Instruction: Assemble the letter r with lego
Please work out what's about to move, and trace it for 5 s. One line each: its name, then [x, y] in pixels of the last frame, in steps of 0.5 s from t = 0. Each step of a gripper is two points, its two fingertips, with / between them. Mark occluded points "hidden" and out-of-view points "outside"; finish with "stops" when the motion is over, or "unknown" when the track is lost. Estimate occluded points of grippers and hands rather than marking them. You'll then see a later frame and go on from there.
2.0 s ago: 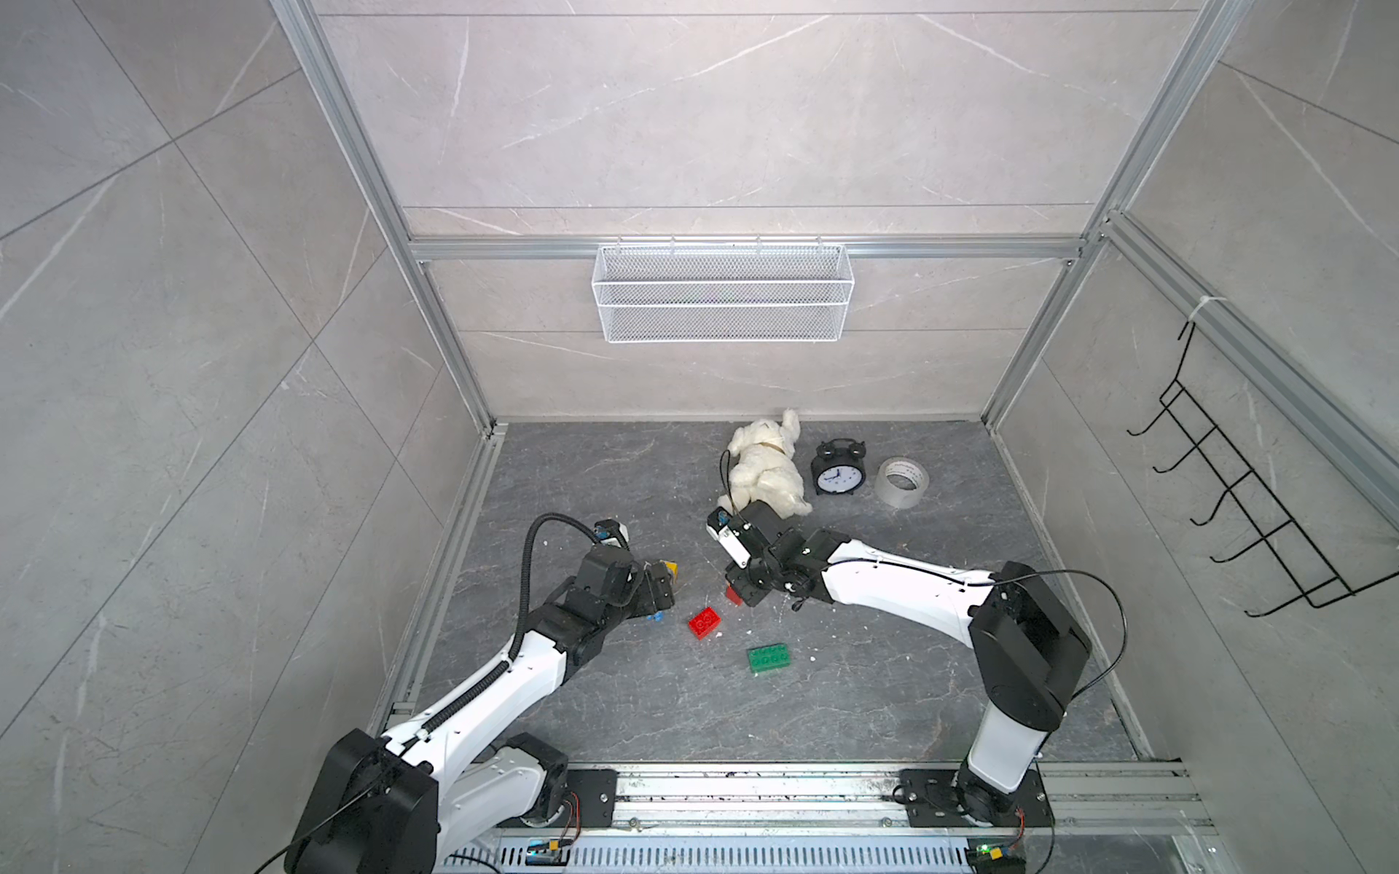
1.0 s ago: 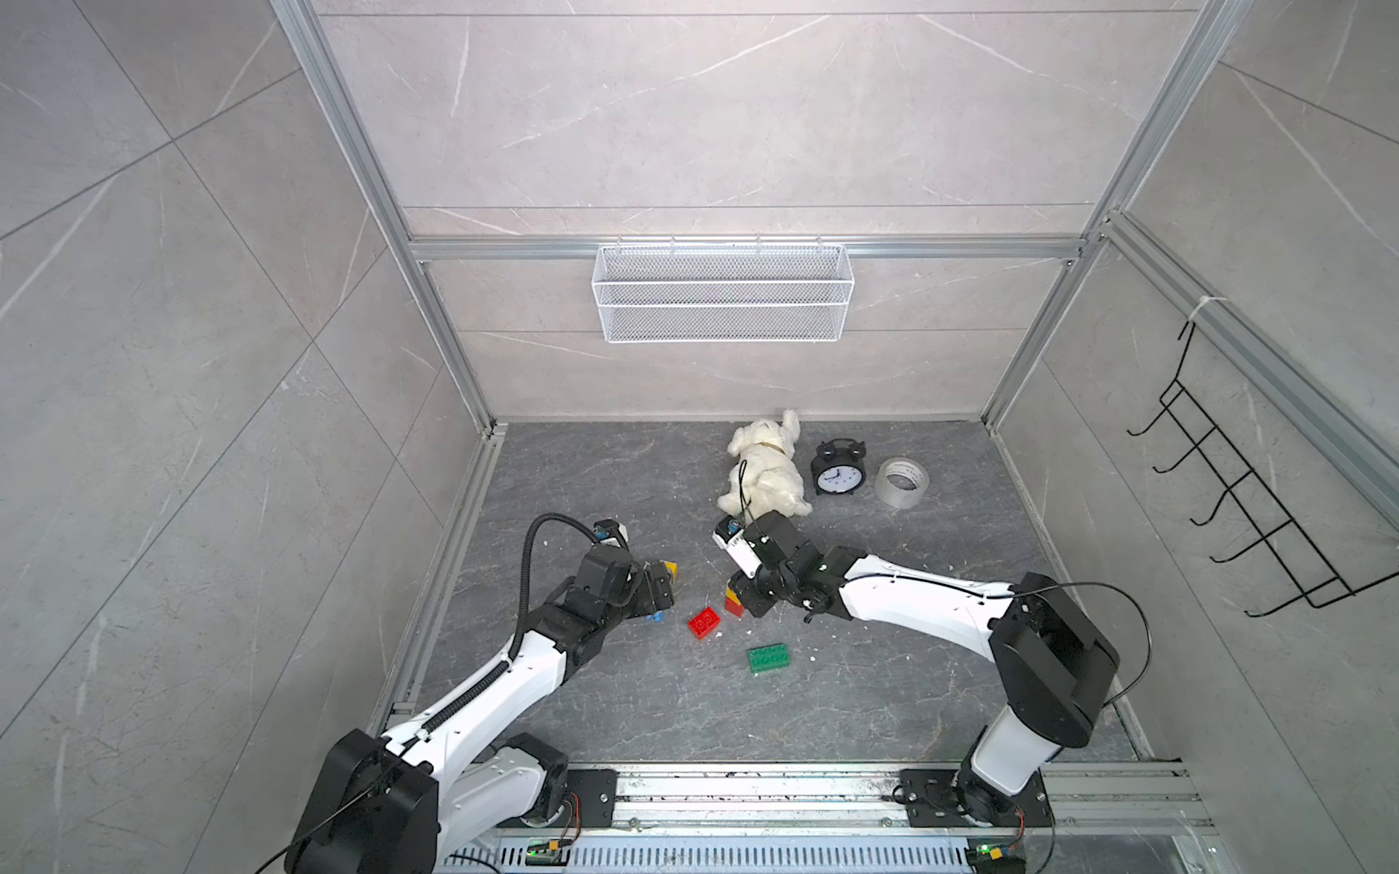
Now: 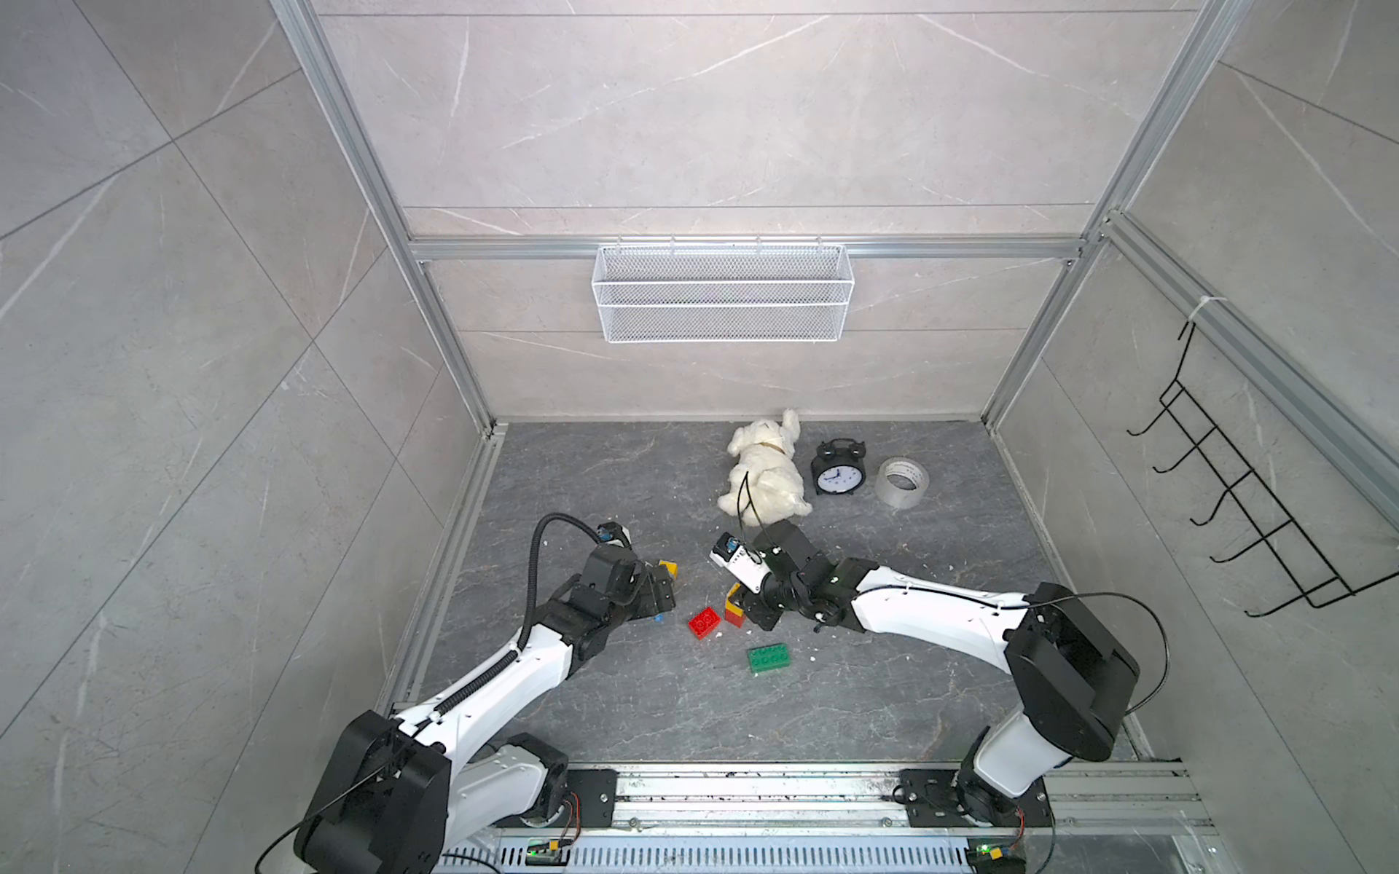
yellow, orange and red lego stack: [734, 610] [734, 611] [734, 612] [734, 612] hidden hidden hidden hidden [754, 575] stops
robot's left gripper: [623, 589]/[671, 579] [623, 588]/[671, 578] [622, 588]/[671, 578] [621, 588]/[669, 578] [620, 588]/[669, 577] [620, 588]/[668, 577] [620, 588]/[668, 577] [620, 588]/[668, 578] [620, 588]/[668, 577] [607, 556]/[656, 546] [589, 563]/[638, 552]
robot's right gripper: [732, 600]/[741, 587] [731, 604]/[740, 590] [730, 606]/[739, 592] [730, 608]/[739, 594] [729, 604]/[738, 590] [737, 579]/[748, 566] [748, 565]/[762, 557] [750, 564]/[764, 557] [740, 571]/[769, 553] [740, 622]/[756, 609] [697, 633]/[700, 630]

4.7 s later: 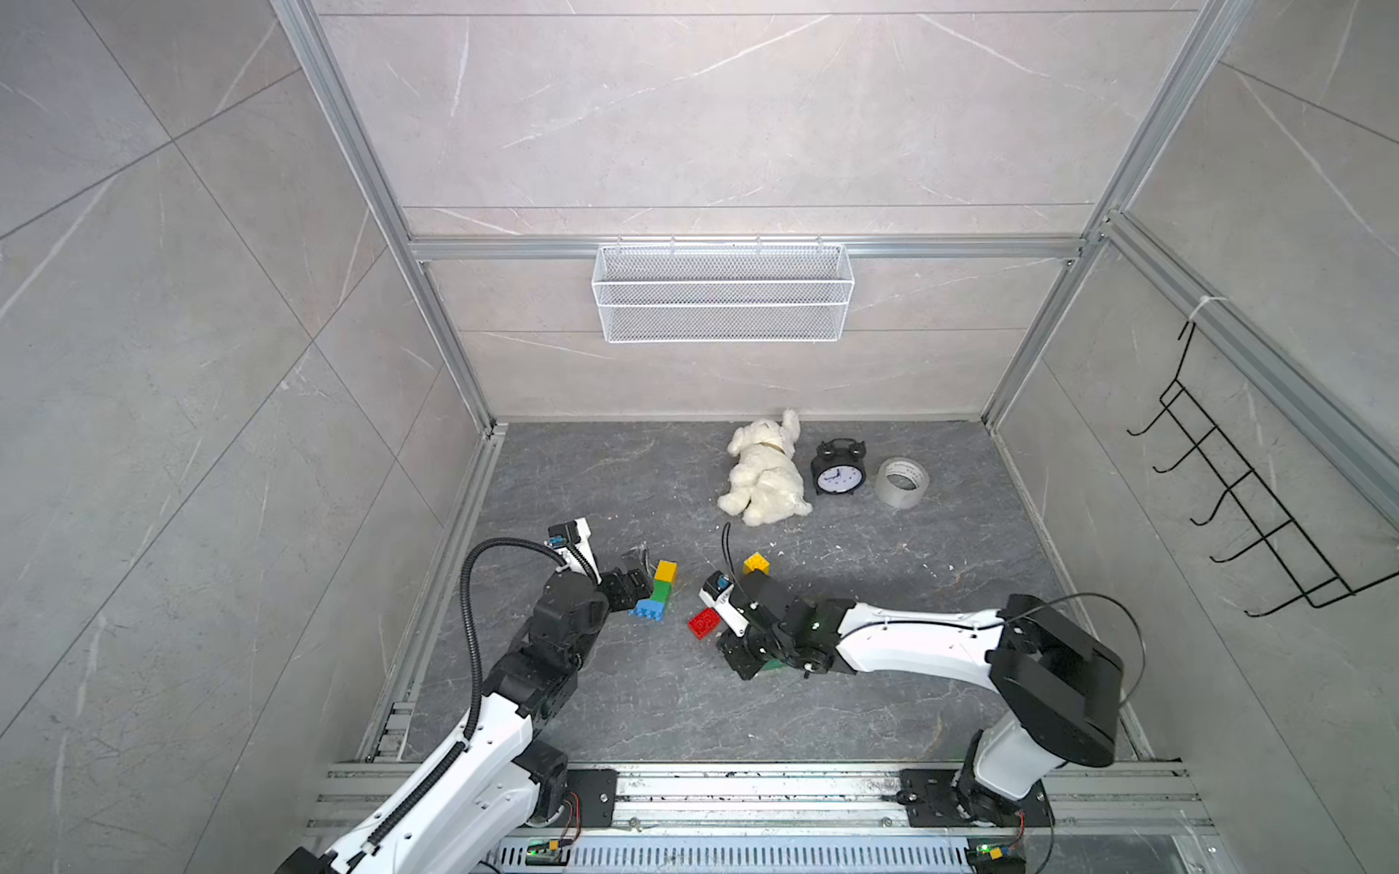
robot's right gripper: [717, 647]/[723, 641] [697, 629]/[699, 627] [721, 641]/[723, 640] [698, 617]/[700, 616] [709, 629]/[710, 628] [740, 644]/[742, 643] [710, 624]/[711, 623] [723, 629]/[724, 629] [732, 634]/[733, 634] [758, 639]/[774, 630] [786, 661]/[816, 657]

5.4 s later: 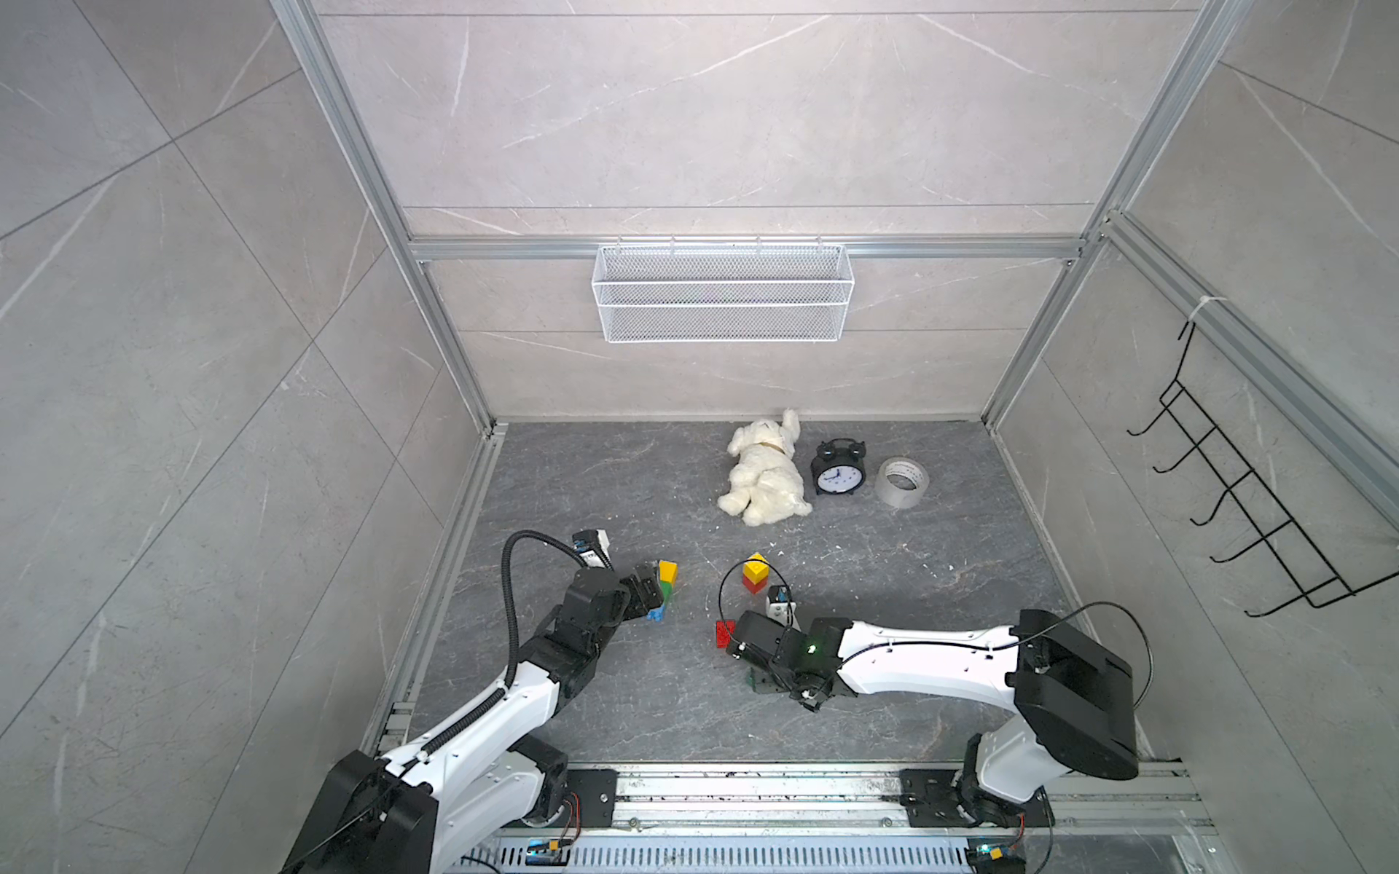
robot's left gripper: [610, 578]/[656, 566] [611, 578]/[655, 567] [616, 574]/[660, 563] [612, 573]/[656, 562] [608, 575]/[653, 564] [609, 578]/[654, 567] [609, 577]/[653, 566] [623, 585]/[657, 576] [626, 599]/[656, 591] [634, 610]/[664, 604] [634, 614]/[665, 608]
robot's right gripper: [758, 665]/[790, 663] [747, 657]/[781, 653] [758, 670]/[795, 673] [743, 673]/[777, 680] [756, 673]/[777, 676] [733, 654]/[751, 649] [711, 649]/[730, 646] stops

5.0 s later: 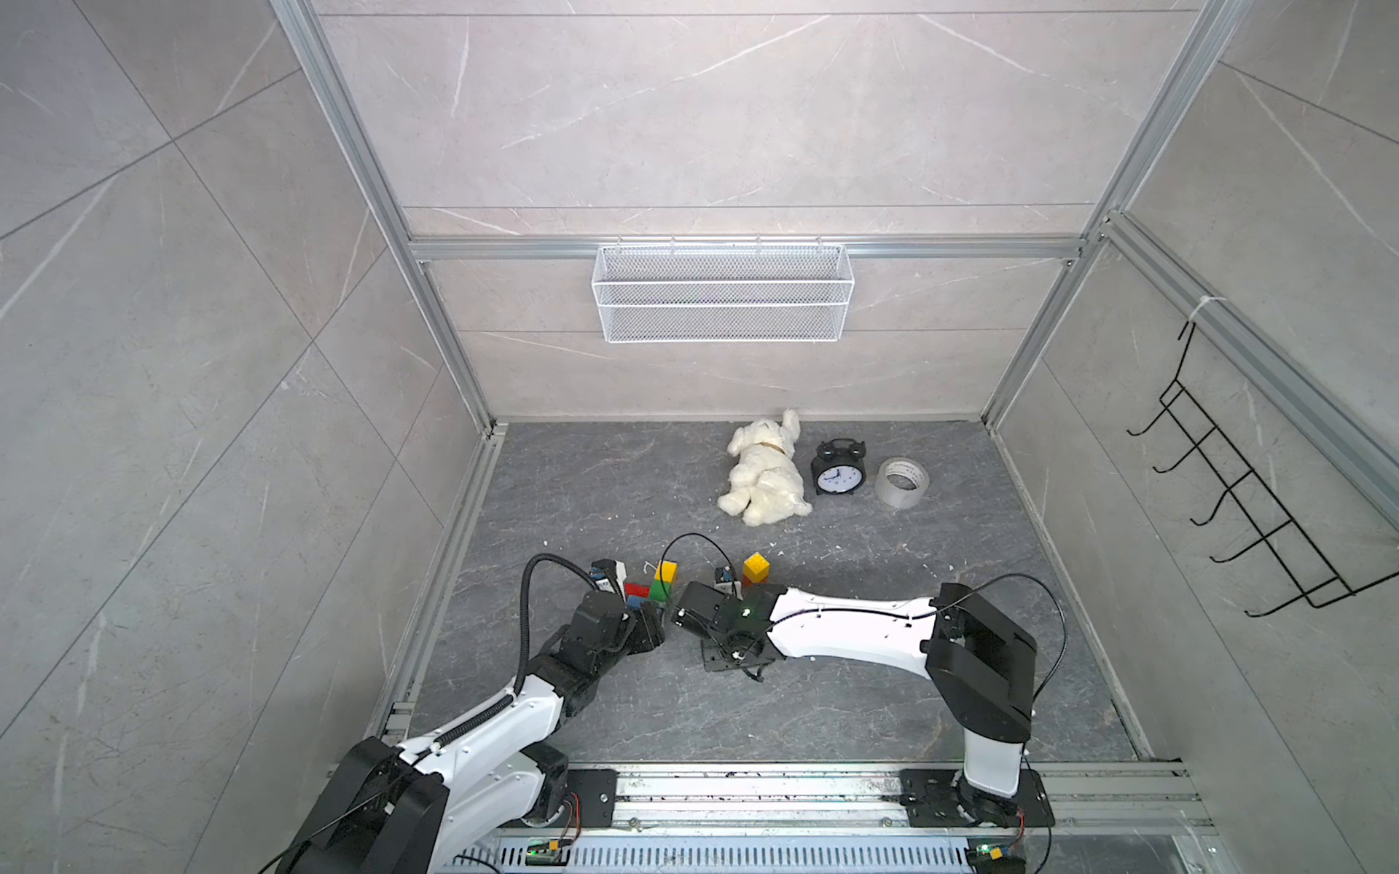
robot's right gripper: [719, 651]/[738, 648] [724, 654]/[742, 648] [726, 655]/[743, 648] [723, 651]/[751, 640] [719, 635]/[748, 623] [726, 639]/[749, 628] [724, 642]/[745, 631] [732, 643]/[748, 635] [720, 623]/[736, 614] [725, 626]/[741, 617] [727, 635]/[743, 627]

